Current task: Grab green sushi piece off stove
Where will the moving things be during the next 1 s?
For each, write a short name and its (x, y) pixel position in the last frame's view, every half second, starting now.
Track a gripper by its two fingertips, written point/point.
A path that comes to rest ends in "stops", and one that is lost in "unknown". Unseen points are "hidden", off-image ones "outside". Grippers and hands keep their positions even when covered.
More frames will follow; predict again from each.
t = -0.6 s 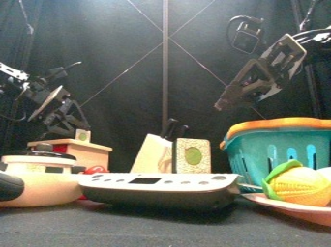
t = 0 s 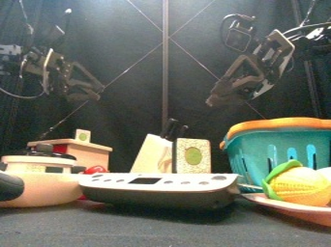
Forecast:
left gripper: (103, 88)/(99, 98) (107, 96)/(105, 104) (115, 117)/(112, 122)
right gripper: (207, 103)/(210, 106) (200, 108)/(205, 112) (191, 130)/(196, 134)

